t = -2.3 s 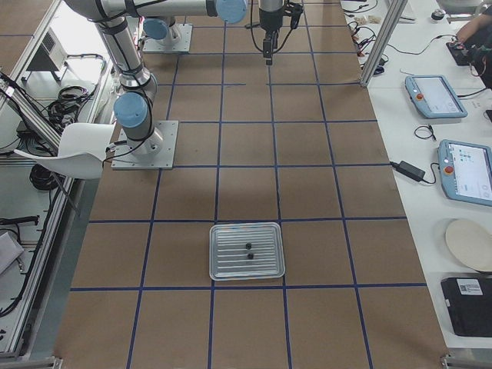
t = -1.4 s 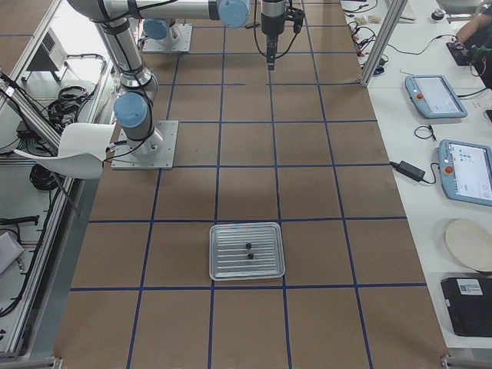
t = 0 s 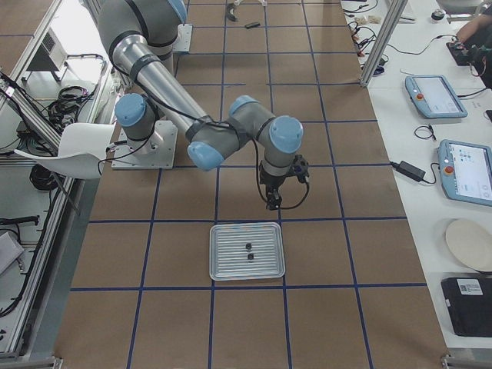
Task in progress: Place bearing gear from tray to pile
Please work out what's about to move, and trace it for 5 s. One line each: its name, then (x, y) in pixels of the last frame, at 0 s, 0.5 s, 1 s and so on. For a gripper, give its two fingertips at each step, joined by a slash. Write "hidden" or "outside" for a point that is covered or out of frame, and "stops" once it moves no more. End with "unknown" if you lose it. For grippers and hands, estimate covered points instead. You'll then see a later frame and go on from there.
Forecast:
small black bearing gear: (248, 246) (248, 246) (248, 246) (248, 246) (248, 246) (252, 235) (257, 218) (262, 200) (274, 140) (273, 115) (269, 99)
robot's right gripper: (264, 184)/(270, 207) (257, 225)/(264, 249) (246, 232)/(260, 252) (240, 239)/(263, 249) (241, 244)/(263, 250) (244, 246)/(259, 250) (249, 244)/(255, 246) (257, 202)/(262, 205) (273, 137)/(276, 141) (278, 94)/(278, 98) (270, 80)/(270, 83)

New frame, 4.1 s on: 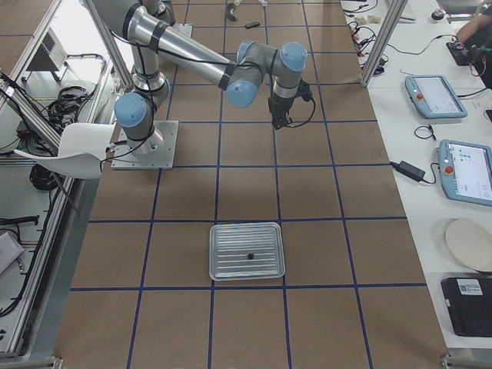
small black bearing gear: (277, 128) (272, 112) (268, 96) (264, 85) (264, 85) (264, 85) (264, 85) (264, 85) (264, 85) (264, 85) (266, 76)
robot's left gripper: outside outside outside outside outside (268, 16)/(269, 26) (268, 47)/(270, 58) (264, 68)/(267, 80) (263, 75)/(267, 87) (264, 80)/(266, 88) (263, 81)/(264, 84)
robot's right gripper: (274, 126)/(277, 130) (277, 88)/(277, 92) (268, 79)/(268, 83) (264, 81)/(263, 85) (270, 79)/(270, 89) (279, 89)/(283, 104) (275, 133)/(285, 151) (264, 198)/(277, 218) (253, 231)/(265, 251) (246, 241)/(257, 263) (246, 244)/(256, 265)

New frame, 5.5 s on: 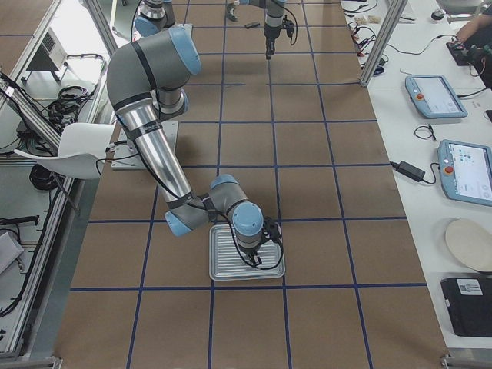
small black bearing gear: (268, 58) (268, 28) (261, 16) (254, 9) hidden hidden hidden hidden hidden hidden hidden
small black bearing gear: (251, 256) (251, 246) (259, 200) (265, 156) (266, 129) (266, 101) (267, 81) stops
robot's left gripper: (266, 57)/(267, 60) (267, 28)/(267, 30) (260, 12)/(259, 14) (250, 11)/(249, 13) (254, 8)/(253, 14) (261, 4)/(259, 12) (264, 9)/(263, 18) (266, 16)/(266, 25) (269, 30)/(271, 40) (265, 58)/(267, 69) (263, 77)/(265, 86)
robot's right gripper: (249, 253)/(252, 259) (250, 245)/(253, 250) (260, 190)/(262, 196) (264, 137)/(265, 142) (270, 95)/(270, 99) (271, 79)/(270, 83) (267, 79)/(266, 83) (280, 70)/(279, 82) (281, 60)/(280, 75) (263, 50)/(261, 65) (260, 52)/(259, 68)

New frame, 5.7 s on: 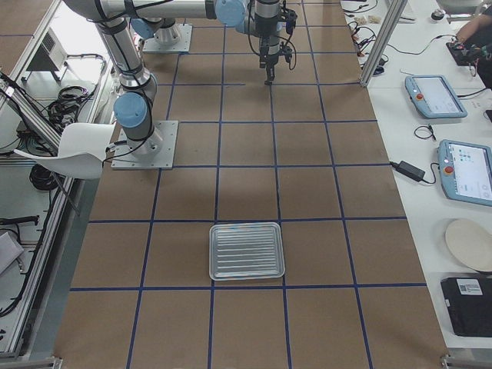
small black bearing gear: (266, 82) (270, 66) hidden hidden hidden hidden hidden hidden hidden hidden hidden
robot's left gripper: (268, 81)/(269, 83) (271, 67)/(271, 69) (265, 31)/(265, 33) (255, 13)/(254, 15) (253, 16)/(253, 18) (253, 16)/(252, 19) (256, 6)/(254, 15) outside/(266, 4) outside/(263, 7) outside outside

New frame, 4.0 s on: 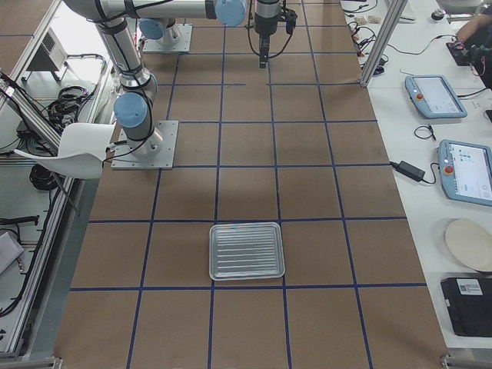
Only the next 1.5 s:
robot's left gripper: outside/(264, 7) outside outside outside

